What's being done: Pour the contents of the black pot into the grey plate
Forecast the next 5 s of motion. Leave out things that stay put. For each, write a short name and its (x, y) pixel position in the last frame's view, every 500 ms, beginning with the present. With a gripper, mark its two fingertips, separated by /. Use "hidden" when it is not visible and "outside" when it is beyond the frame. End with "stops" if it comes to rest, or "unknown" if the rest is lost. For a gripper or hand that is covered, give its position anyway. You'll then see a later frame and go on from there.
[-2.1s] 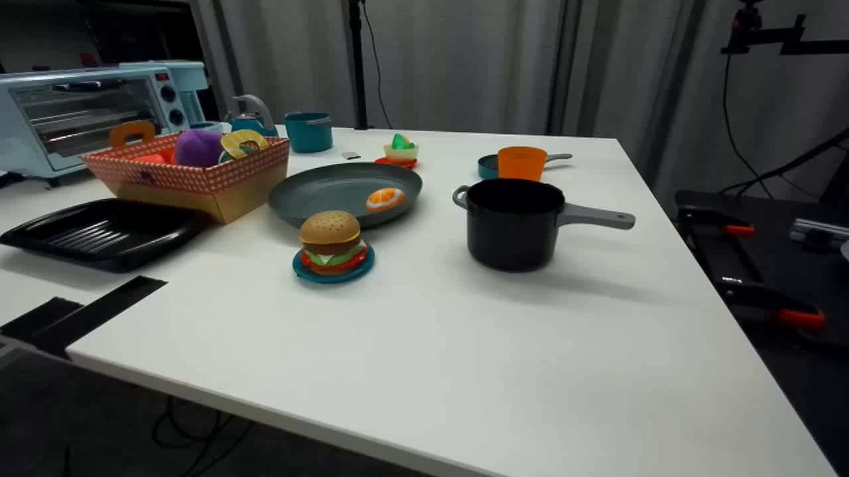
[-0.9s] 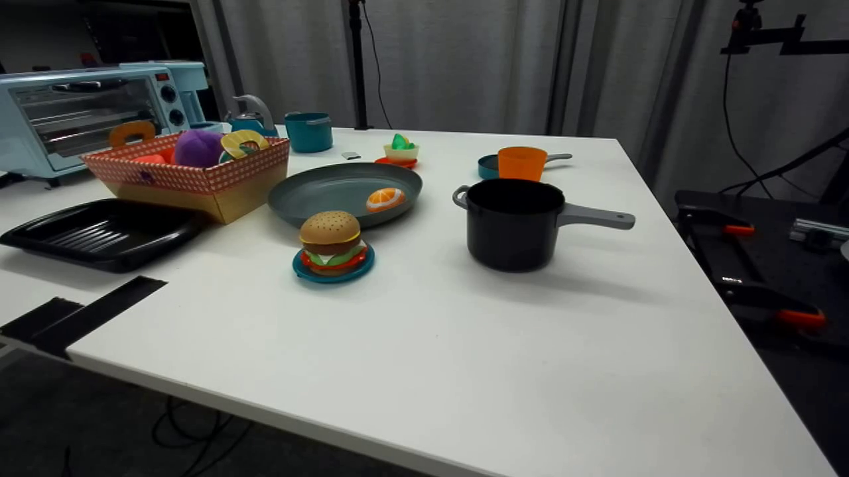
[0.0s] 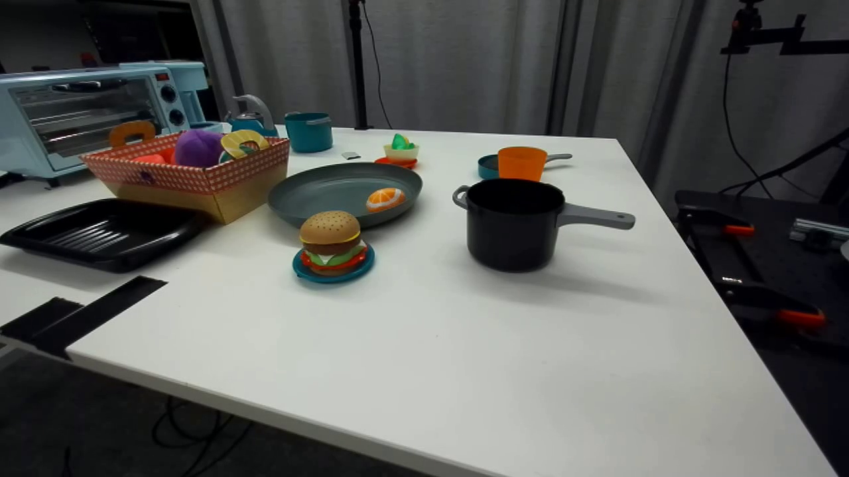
gripper: outside outside outside outside outside outside outside (614, 36)/(653, 25) (615, 57)/(655, 46) (604, 76)/(641, 64) (640, 117)/(680, 100)

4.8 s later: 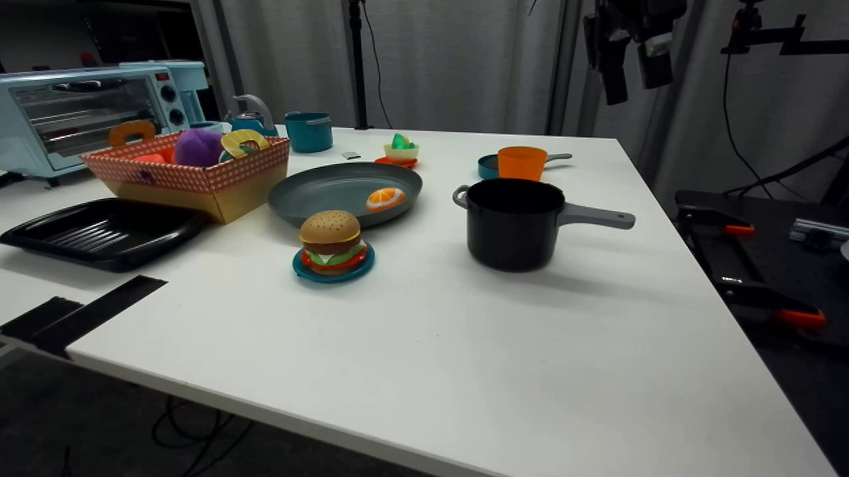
gripper: (618, 103)/(656, 87) (649, 136)/(689, 120) (587, 169)/(616, 182) (583, 181)/(612, 207) (581, 173)/(609, 201) (594, 184)/(609, 208) (599, 203)/(602, 228) (584, 215)/(582, 249) stops

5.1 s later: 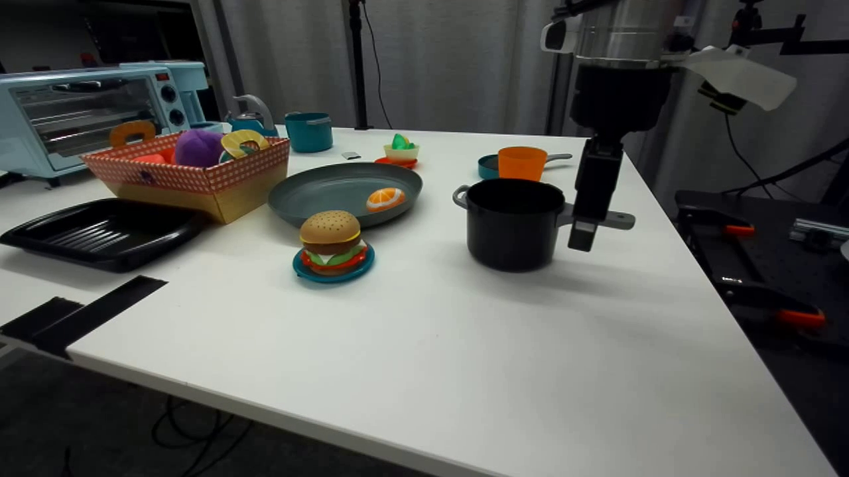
black pot with grey handle: (523, 223) (523, 223) (523, 224) (524, 226) (525, 229) (489, 188) (453, 146) (417, 113) (382, 105) (369, 72) (365, 49)
gripper: (586, 213)/(579, 247) (593, 215)/(585, 249) (605, 221)/(600, 246) (612, 227)/(611, 238) (615, 225)/(614, 236) (609, 223)/(607, 234) (540, 167)/(535, 173) (480, 113)/(474, 116) (439, 108)/(434, 114) (428, 65)/(424, 76) (427, 40)/(425, 55)

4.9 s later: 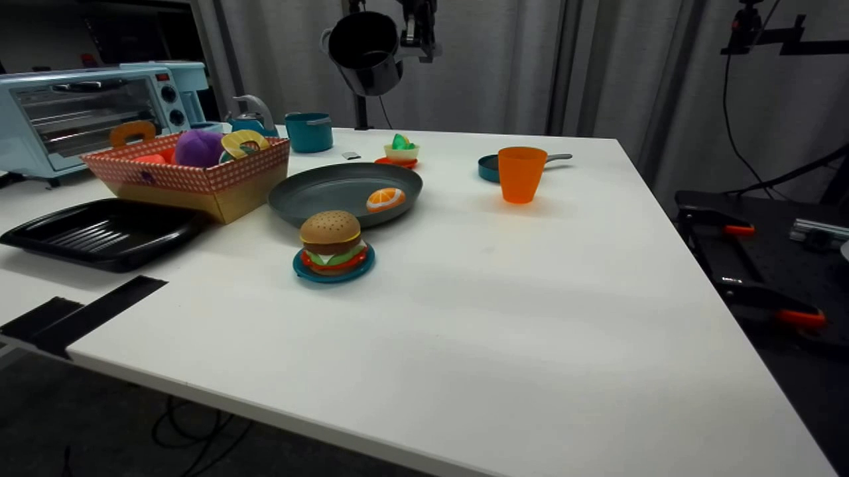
black pot with grey handle: (369, 53) (353, 40) (345, 30) (332, 24) (316, 27) (320, 18) (319, 11) (319, 9) (323, 11) (334, 24) (360, 61)
yellow toy fry: hidden (337, 60) (336, 56) (327, 54) (316, 110) (336, 178) (340, 192) stops
yellow toy fry: hidden (345, 58) (344, 54) (335, 54) (320, 117) (350, 175) (356, 187) stops
yellow toy fry: hidden (353, 54) (350, 52) (339, 48) (313, 56) (348, 177) (361, 205) stops
yellow toy fry: hidden (365, 49) (359, 42) (346, 45) (306, 48) (311, 34) (311, 31) (310, 67) (310, 146) (309, 199) (309, 199)
yellow toy fry: hidden (370, 49) (366, 46) (354, 48) (325, 53) (323, 43) (319, 38) (315, 74) (310, 157) (306, 212) (306, 212)
gripper: (429, 46)/(426, 60) (417, 25)/(417, 42) (407, 9)/(409, 28) outside/(397, 17) outside/(380, 12) outside/(385, 1) outside/(394, 5) outside outside (406, 2)/(410, 22) (423, 49)/(425, 67)

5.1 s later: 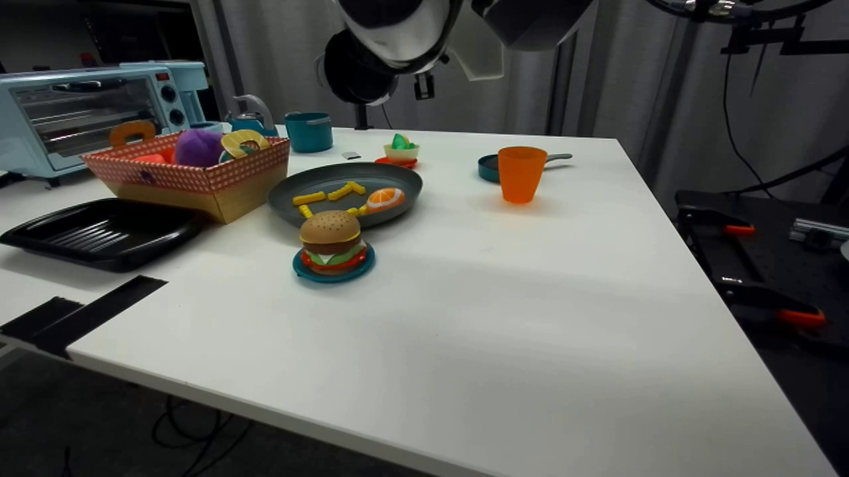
black pot with grey handle: (363, 66) (359, 67) (348, 95) (381, 165) (409, 183) (439, 194) (468, 215) stops
gripper: (425, 52)/(426, 70) (423, 61)/(422, 77) (418, 97)/(415, 109) (452, 169)/(451, 177) (484, 179)/(485, 185) (513, 181)/(516, 188) (542, 197)/(547, 205) (546, 201)/(555, 211) (548, 193)/(574, 215) (547, 176)/(567, 192) (570, 123)/(588, 133)

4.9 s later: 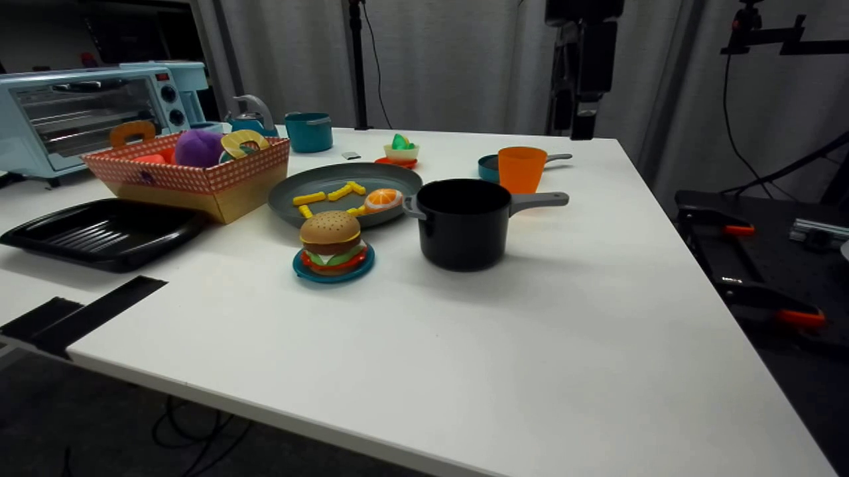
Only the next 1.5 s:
gripper: (562, 130)/(579, 140) (635, 66)/(665, 76) (689, 25)/(737, 32) (689, 25)/(737, 33)

